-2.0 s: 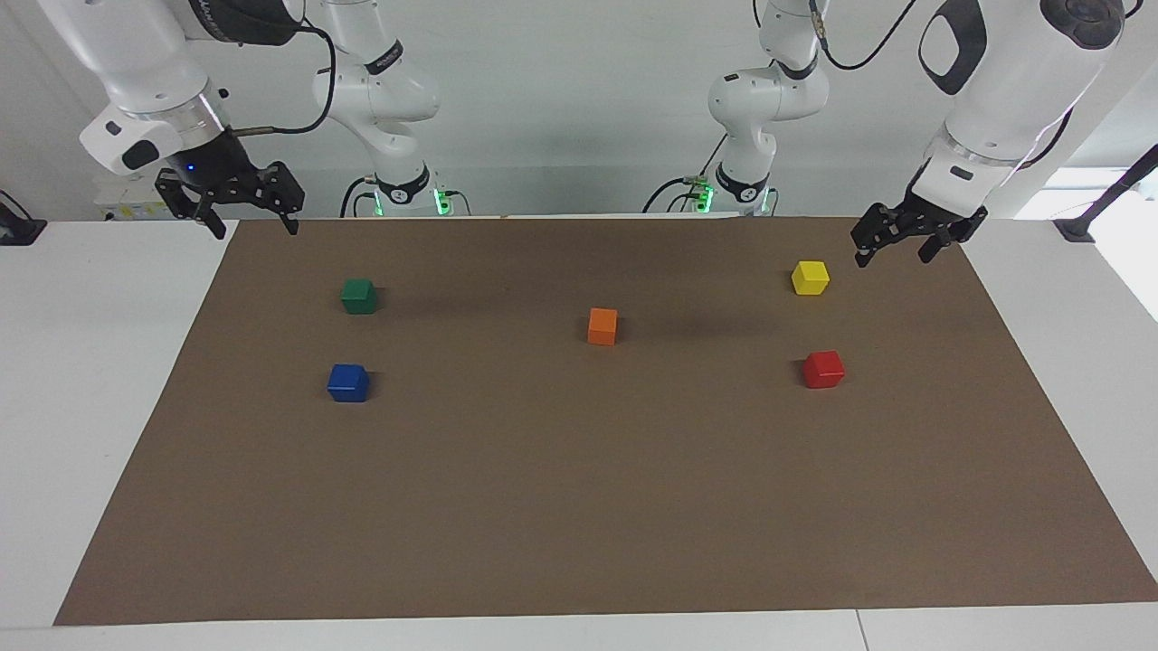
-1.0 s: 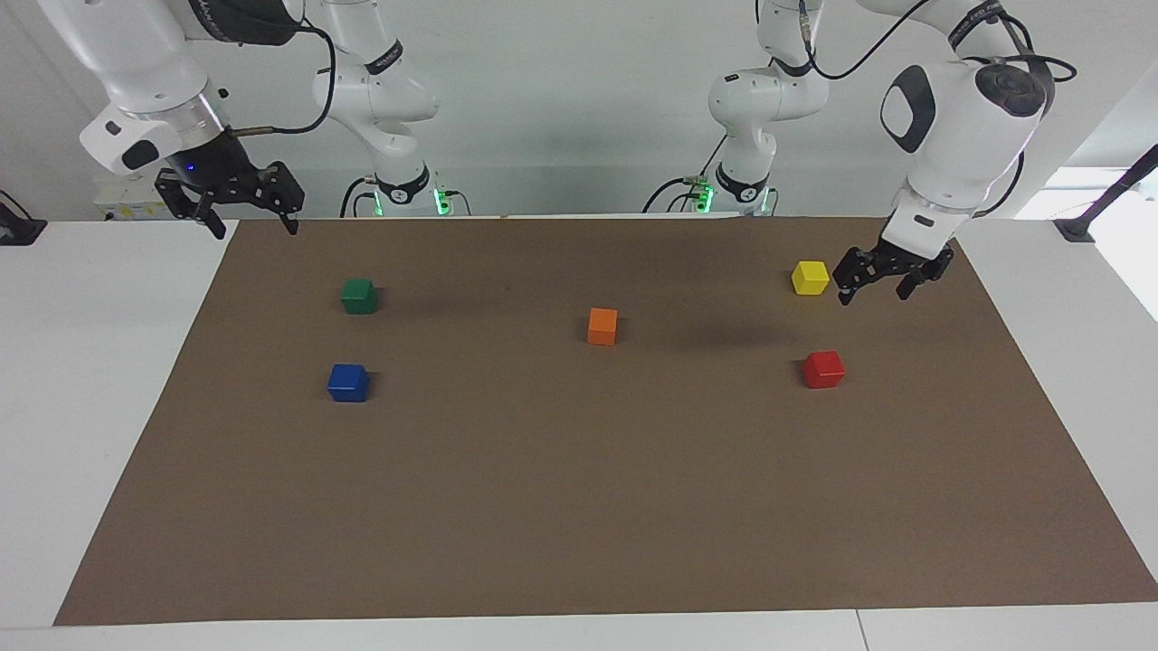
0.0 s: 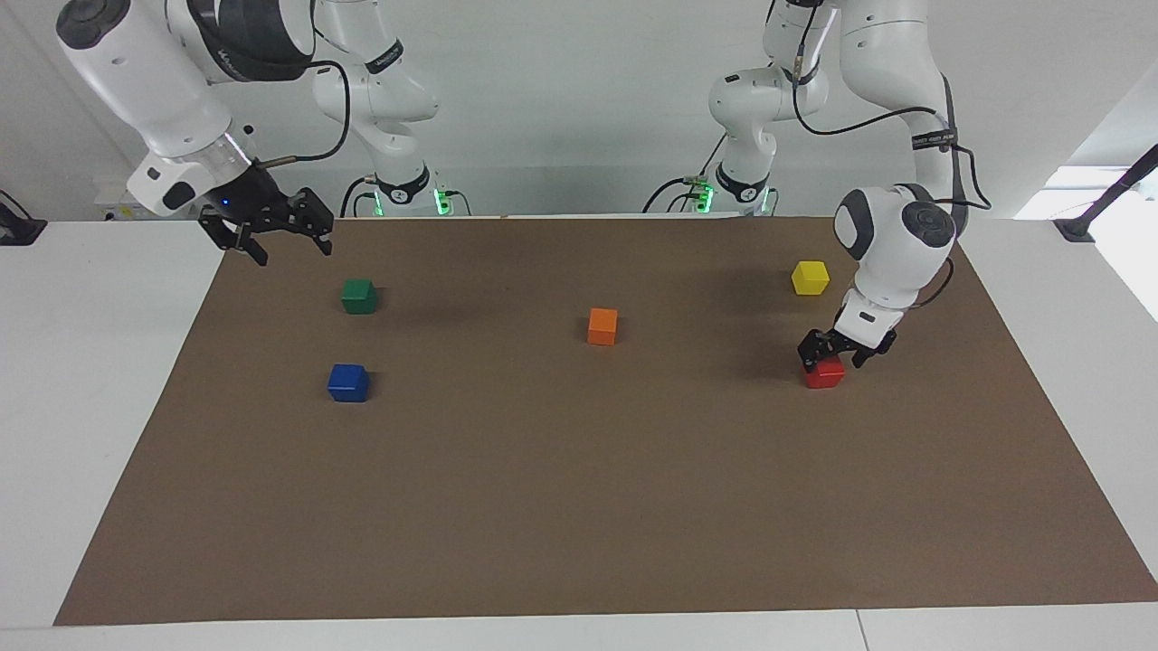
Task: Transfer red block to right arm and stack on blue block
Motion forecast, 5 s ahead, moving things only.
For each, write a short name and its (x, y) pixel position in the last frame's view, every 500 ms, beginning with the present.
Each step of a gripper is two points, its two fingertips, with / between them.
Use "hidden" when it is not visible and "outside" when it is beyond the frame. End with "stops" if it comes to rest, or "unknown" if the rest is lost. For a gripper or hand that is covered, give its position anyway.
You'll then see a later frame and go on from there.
red block: (823, 369) (827, 366) (784, 297) (671, 240) (574, 216) (531, 202) (529, 199) (533, 201) (535, 203) (522, 211) (491, 233)
robot's left gripper: (811, 371)/(857, 366) (816, 373)/(841, 370) (784, 309)/(805, 296) (669, 241)/(673, 218) (575, 236)/(571, 210) (532, 216)/(529, 193) (532, 218)/(529, 195) (535, 215)/(533, 193) (577, 240)/(568, 200) (717, 286)/(700, 247) (822, 300)/(823, 267)
robot's right gripper: (266, 260)/(326, 250) (339, 295)/(374, 267) (405, 279)/(407, 236) (455, 240)/(425, 196) (520, 218)/(479, 182) (533, 226)/(490, 196) (545, 220)/(503, 190) (552, 209)/(527, 190) (552, 209)/(527, 190) (550, 211)/(526, 192) (505, 242)/(487, 220)

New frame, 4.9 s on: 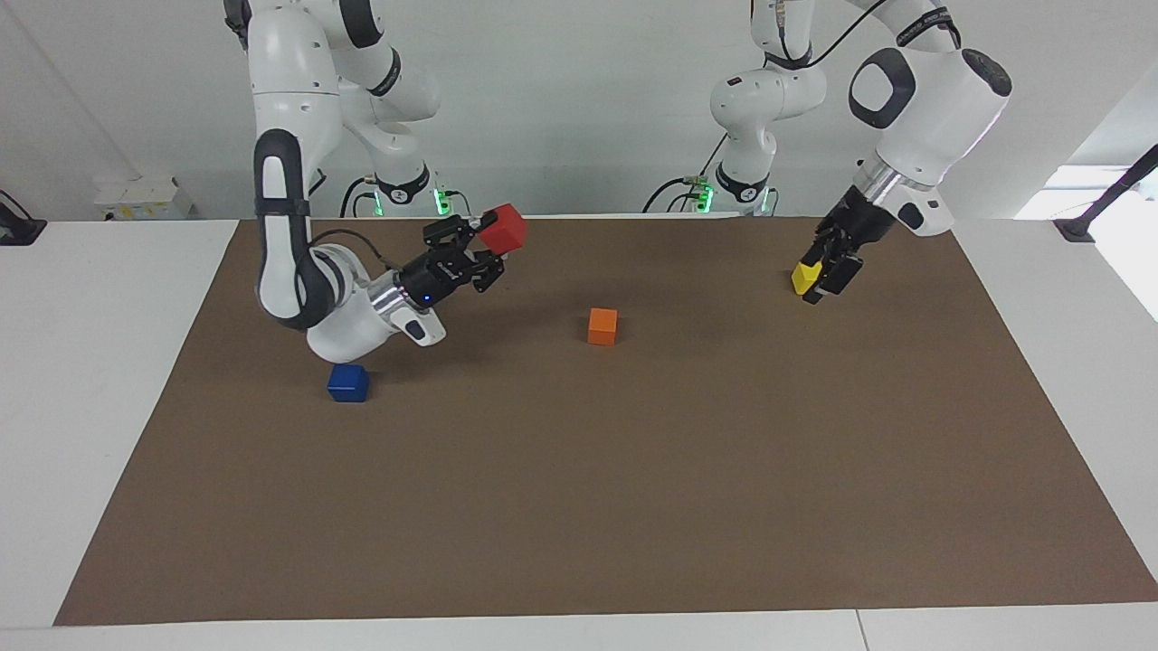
red block: (501, 228) (438, 259) (396, 289) (363, 326) (344, 349) (340, 366) (342, 371) stops
robot's left gripper: (810, 300)/(808, 266) (849, 281)/(881, 258) (863, 283)/(914, 265) (856, 258)/(908, 243) stops
robot's right gripper: (516, 237)/(498, 216) (448, 276)/(445, 250) (391, 293)/(408, 271) (345, 330)/(374, 320) (320, 350)/(352, 345) (325, 370)/(356, 367) (328, 372)/(359, 371) (325, 372)/(355, 371) (314, 373)/(363, 372) (306, 369)/(359, 368) (248, 321)/(314, 308)

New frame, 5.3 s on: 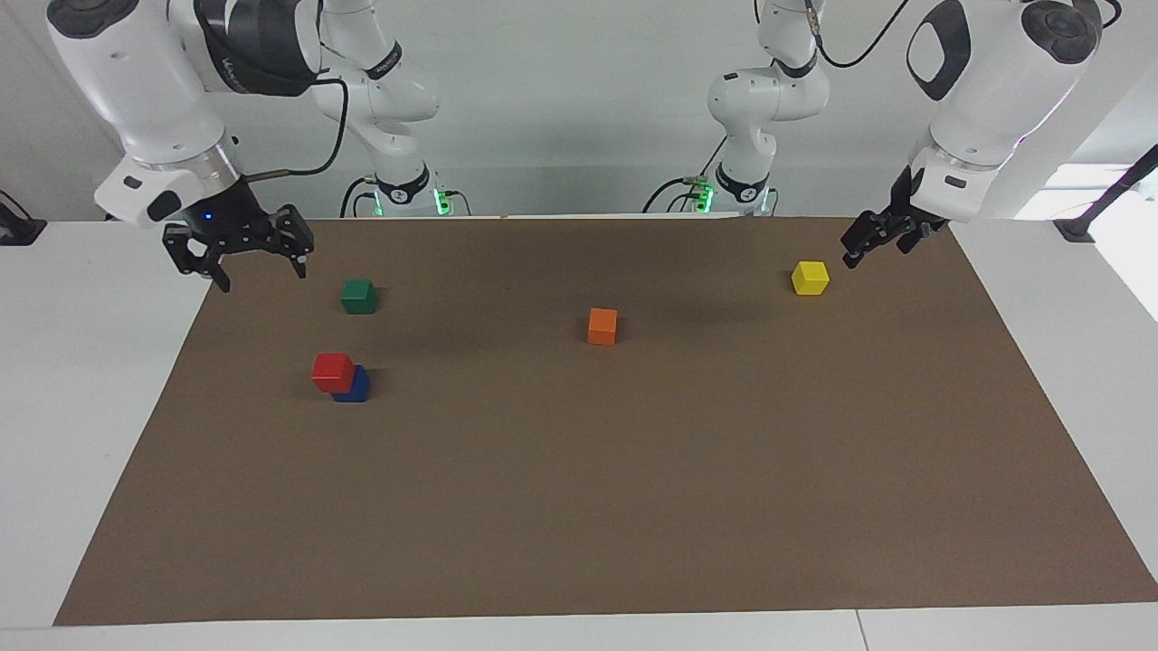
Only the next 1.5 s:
robot's right gripper: (229, 285)/(299, 273) (226, 218)/(293, 210) (226, 223)/(294, 216) (219, 224)/(287, 217)

